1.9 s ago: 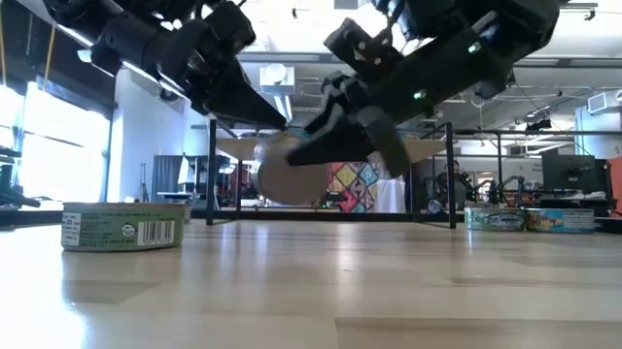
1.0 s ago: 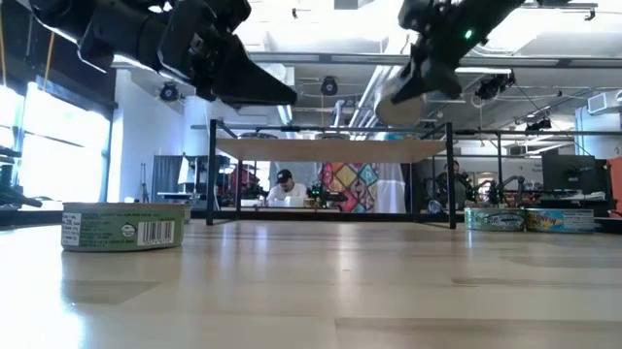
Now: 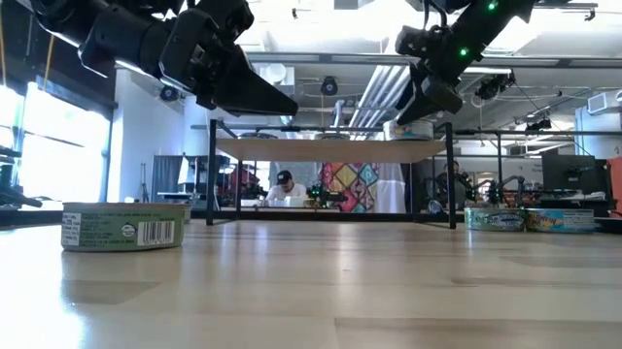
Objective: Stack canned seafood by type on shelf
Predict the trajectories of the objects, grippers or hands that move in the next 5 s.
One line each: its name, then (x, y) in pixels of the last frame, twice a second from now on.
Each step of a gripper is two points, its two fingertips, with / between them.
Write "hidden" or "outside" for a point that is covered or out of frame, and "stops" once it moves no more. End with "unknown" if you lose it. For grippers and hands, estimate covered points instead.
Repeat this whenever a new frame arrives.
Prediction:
green seafood can: (495, 219) (495, 219) (495, 219) (495, 219) (495, 219) (495, 219) (495, 219) (495, 219) (495, 219) (492, 217) (479, 204)
dark blue albacore tuna can: hidden hidden hidden hidden hidden (579, 229) (556, 228) (542, 228) stops
robot's left gripper: (296, 112)/(295, 111) (296, 112)/(296, 111) (296, 112)/(296, 111) (296, 111)/(296, 110) (298, 107)/(298, 106) (267, 45)/(267, 43) (272, 73)/(271, 72) (276, 67)/(276, 66) (278, 63)/(277, 62) stops
robot's right gripper: (400, 123)/(398, 109) (407, 117)/(409, 106) (379, 37)/(379, 38) (593, 66)/(563, 89) outside (613, 211)/(617, 217) (530, 198)/(534, 205) (503, 141)/(506, 145) (508, 186)/(513, 181) (493, 209)/(493, 209) (461, 204)/(461, 204)

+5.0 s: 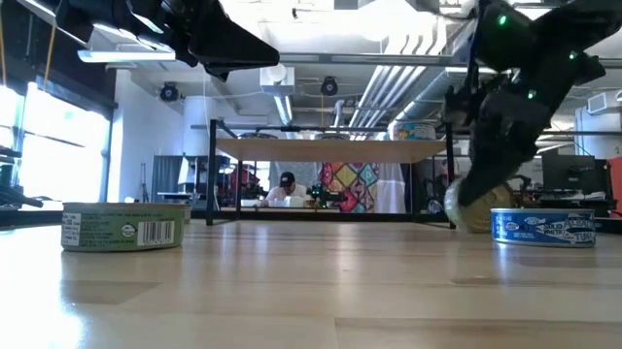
green seafood can: (479, 204) (443, 202) (431, 202) (418, 202) (391, 202) (379, 202) (357, 202) (353, 202) (351, 202) (348, 202) (358, 200)
robot's left gripper: (278, 62)/(278, 60) (278, 62)/(278, 60) (277, 61)/(277, 59) (277, 60)/(277, 58) (277, 60)/(277, 58) (277, 61)/(277, 59) (276, 65)/(275, 63) (298, 147)/(298, 147) (318, 188)/(327, 192) (327, 184)/(343, 186) (342, 203)/(355, 207)
robot's right gripper: (461, 204)/(461, 204) (437, 136)/(437, 136) (480, 170)/(472, 167) (446, 198)/(444, 191) (427, 170)/(427, 170) (402, 209)/(408, 202) (392, 180)/(385, 182) (405, 192)/(411, 187) (402, 189)/(411, 186) (399, 185)/(408, 184) (393, 173)/(401, 173)

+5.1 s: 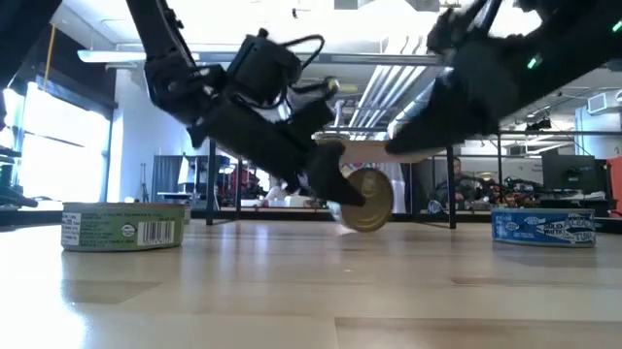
green seafood can: (361, 200) (323, 107) (295, 32) (304, 28) (313, 23) (306, 47) (288, 91) (293, 110) (295, 125) (285, 123) (281, 81)
robot's left gripper: (351, 201)/(359, 203) (296, 82)/(285, 62) (293, 45)/(281, 19) (296, 47)/(285, 21) (295, 65)/(274, 20) (247, 65)/(238, 45) (225, 45)/(216, 45) (285, 71)/(285, 87) (299, 109)/(297, 113) (282, 127)/(279, 131) (279, 71)/(273, 69)
robot's right gripper: (386, 148)/(392, 150) outside (364, 41)/outside (328, 77)/(304, 23) (329, 44)/(322, 20) (335, 50)/(338, 34) (283, 67)/(284, 63) (305, 111)/(308, 111) (306, 110)/(308, 111) (339, 136)/(335, 131) (339, 46)/(335, 63)

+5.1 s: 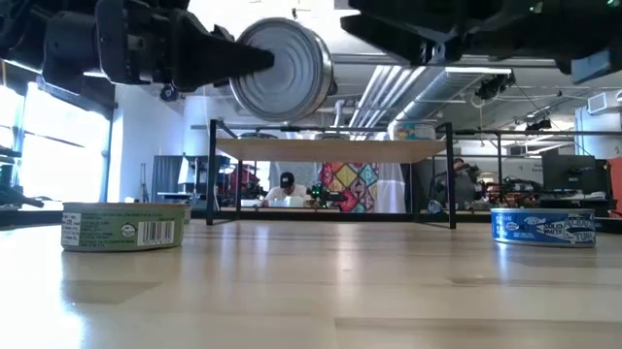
green seafood can: (283, 70) (294, 35) (308, 68) (321, 100) (338, 70) (336, 106) (333, 121) (331, 126) (329, 131) stops
dark blue albacore tuna can: (542, 228) (542, 228) (542, 228) (542, 228) (542, 228) (542, 228) (542, 228) (542, 228) (542, 228) (526, 227) (506, 226)
robot's left gripper: (281, 64)/(274, 63) (292, 26)/(284, 24) (298, 43)/(295, 42) (275, 121)/(269, 125) (198, 137)/(194, 138) (205, 106)/(202, 105) (206, 104)/(203, 103) (207, 104)/(204, 102) (209, 100)/(206, 98) (215, 91)/(212, 86) (247, 85)/(240, 85)
robot's right gripper: (345, 8)/(338, 28) (318, 17)/(314, 20) (312, 45)/(315, 48) (322, 78)/(322, 79) (354, 54)/(354, 50) (338, 99)/(338, 92) (332, 133)/(333, 122) (329, 118)/(334, 104) (333, 98)/(344, 86) (578, 120)/(535, 133) (548, 228)/(534, 219)

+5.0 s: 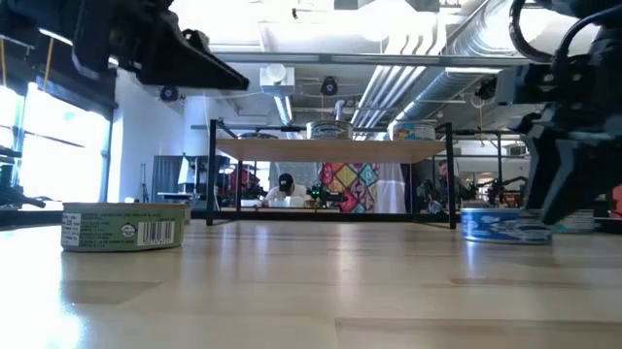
dark blue albacore tuna can: (506, 226) (426, 225) (346, 223) (348, 223) (350, 223) (317, 176) (283, 129) (254, 100) (246, 127) stops
robot's left gripper: (247, 85)/(240, 85) (285, 73)/(278, 81) (289, 98)/(283, 106) (330, 154)/(319, 165) (336, 225)/(332, 229) (317, 193)/(317, 193) (281, 97)/(281, 97) (255, 88)/(255, 88) (249, 110)/(248, 112) (251, 97)/(252, 101) (293, 55)/(293, 54)
robot's right gripper: (548, 228)/(534, 219) (434, 210)/(433, 210) (311, 158)/(311, 158) (379, 58)/(379, 58) (404, 54)/(404, 54) (405, 56)/(405, 56) (406, 58)/(406, 58) (406, 60)/(406, 60) (407, 62)/(407, 62) (405, 79)/(405, 79) (463, 20)/(463, 20)

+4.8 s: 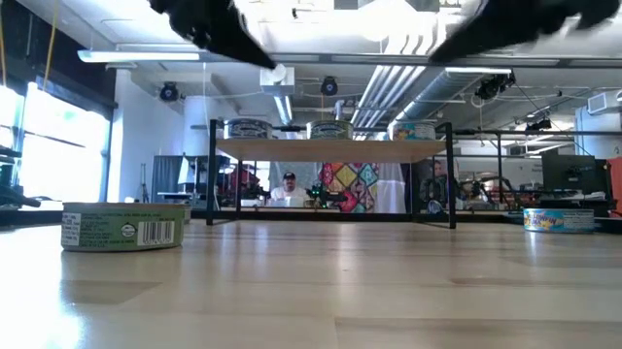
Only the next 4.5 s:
light blue tuna can: (559, 220) (559, 220) (559, 220) (559, 220) (559, 220) (559, 220) (559, 220) (559, 220) (542, 221) (472, 225)
robot's left gripper: (274, 70)/(273, 71) (319, 89)/(319, 88) (225, 156)/(225, 156) (108, 184)/(109, 185) (147, 179)/(148, 179) (220, 56)/(219, 50) (209, 113)/(210, 110) (215, 114)/(216, 113) stops
robot's right gripper: (427, 61)/(427, 61) (481, 52)/(481, 52) (451, 121)/(451, 121) (411, 148)/(411, 148) (404, 128)/(404, 128) (461, 80)/(461, 80) (546, 142)/(548, 134) (536, 198)/(540, 190) (541, 219)/(543, 215) (495, 194)/(476, 200)

